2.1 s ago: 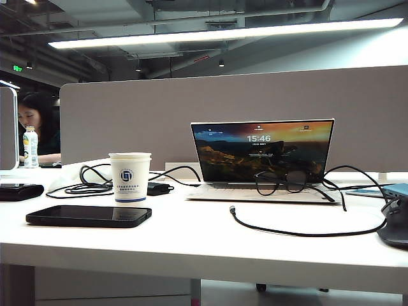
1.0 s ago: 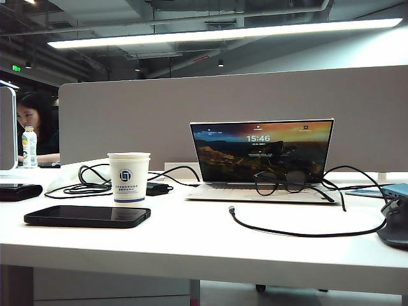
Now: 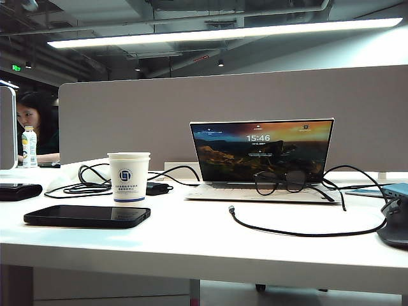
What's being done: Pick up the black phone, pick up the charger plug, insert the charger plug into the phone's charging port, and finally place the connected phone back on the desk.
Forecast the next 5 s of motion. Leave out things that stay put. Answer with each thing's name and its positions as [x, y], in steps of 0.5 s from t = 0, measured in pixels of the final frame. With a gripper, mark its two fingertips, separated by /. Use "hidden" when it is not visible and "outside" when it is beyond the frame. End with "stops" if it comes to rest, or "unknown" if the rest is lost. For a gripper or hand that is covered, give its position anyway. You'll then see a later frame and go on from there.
black phone: [87, 216] [87, 216] [87, 216] [87, 216] [87, 216] [87, 217] [86, 218] [86, 220] [91, 220] [100, 220] [128, 219]
robot's left gripper: [32, 4]/[34, 3] [45, 85]/[47, 84] [47, 147]/[50, 147] [59, 191]/[61, 190] [65, 196]/[67, 195] [67, 206]/[70, 205] [77, 210]/[79, 209] [85, 213]/[88, 212] [88, 216]/[90, 215] [92, 217]/[94, 216] [95, 221]/[101, 216]
robot's right gripper: outside [164, 17]/[166, 19] [140, 96]/[142, 96] [119, 174]/[121, 175] [113, 208]/[115, 208] [124, 223]/[126, 223] [138, 217]/[140, 217] [132, 223]/[134, 223] [138, 225]/[140, 225] [142, 219]/[144, 219] [162, 213]/[163, 213]

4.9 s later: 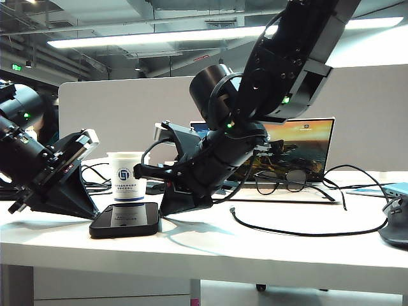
black phone: [126, 219] [133, 220] [147, 220] [144, 218] [141, 216] [135, 215] [129, 212] [132, 202] [132, 192] [130, 133] [135, 59]
robot's left gripper: [96, 220]/[98, 218] [92, 219]/[116, 196] [109, 224]/[135, 196] [114, 225]/[141, 196] [120, 223]/[145, 191] [123, 221]/[149, 190] [124, 220]/[147, 194] [141, 206]/[145, 202] [142, 199]/[145, 195] [135, 108]/[137, 105] [142, 31]/[143, 29]
robot's right gripper: [159, 214]/[161, 214] [163, 204]/[165, 204] [173, 211]/[174, 211] [178, 217]/[179, 217] [171, 218]/[173, 218] [162, 219]/[164, 219] [160, 219]/[161, 219] [160, 220]/[162, 220] [176, 197]/[177, 197] [186, 76]/[187, 77] [184, 1]/[185, 3]

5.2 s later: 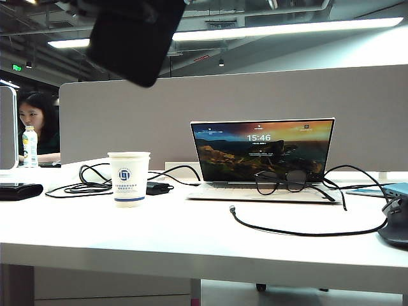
black phone: [137, 34] [144, 31] [121, 30] [114, 28] stops
charger plug on black cable: [233, 210] [233, 210] [233, 210] [233, 210] [232, 210] [210, 211] [210, 195] [216, 142] [229, 114] [207, 139] [206, 195]
robot's left gripper: [153, 13]/[154, 11] [157, 13]/[159, 12] [121, 16]/[125, 15] [122, 15]/[125, 15] [122, 15]/[125, 15] [122, 15]/[125, 15] [122, 16]/[125, 15] [122, 16]/[125, 15] [122, 15]/[125, 14] stops
robot's right gripper: outside [239, 18]/[241, 19] [209, 144]/[229, 146] [215, 190]/[236, 192] [218, 209]/[236, 210] [205, 214]/[207, 213] [208, 196]/[208, 194] [221, 136]/[221, 134] [230, 110]/[230, 107] [206, 141]/[205, 138] [205, 199]/[204, 197]

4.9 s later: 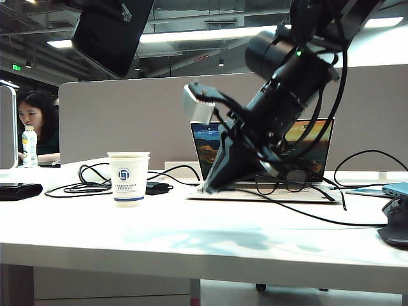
black phone: [114, 25] [114, 25] [113, 23] [108, 16] [100, 8] [95, 3] [93, 3] [89, 1] stops
charger plug on black cable: [207, 189] [205, 220] [206, 221] [206, 221] [206, 221] [206, 221] [206, 221] [206, 221] [206, 221] [207, 221] [211, 208]
robot's left gripper: [122, 13]/[126, 12] [122, 13]/[126, 12] [122, 12]/[126, 11] outside outside outside outside outside outside outside outside
robot's right gripper: [206, 192]/[206, 189] [204, 204]/[201, 192] [196, 166]/[202, 165] [197, 169]/[214, 184] [203, 195]/[217, 212] [197, 190]/[205, 206] [184, 164]/[183, 177] [209, 172]/[213, 183] [201, 197]/[205, 209] [205, 211]/[209, 222] [216, 223]/[218, 225]

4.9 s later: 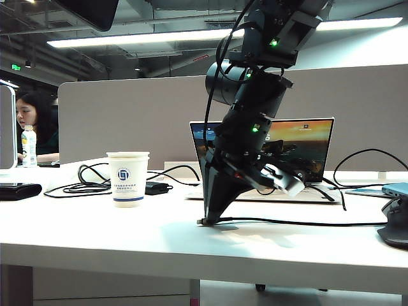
black phone: [87, 1] [86, 1] [88, 2] [134, 10] hidden hidden hidden hidden hidden hidden hidden
charger plug on black cable: [208, 221] [219, 169] [219, 53] hidden hidden hidden hidden hidden hidden hidden hidden
robot's right gripper: [210, 222]/[212, 224] [220, 174]/[223, 176] [213, 50]/[215, 53] outside outside outside outside outside outside outside outside

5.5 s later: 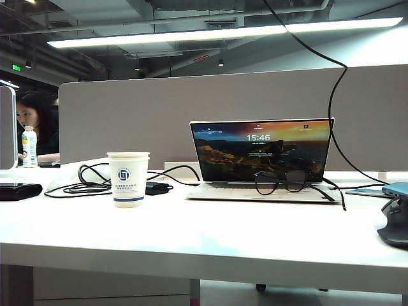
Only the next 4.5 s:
black phone: hidden hidden hidden hidden hidden hidden hidden [184, 108] [193, 180] [186, 206]
charger plug on black cable: hidden hidden hidden hidden hidden hidden hidden [199, 66] [187, 144] [155, 177]
robot's left gripper: outside outside outside outside outside outside outside [195, 108]/[197, 104] [195, 192]/[199, 188] [181, 211]/[202, 188]

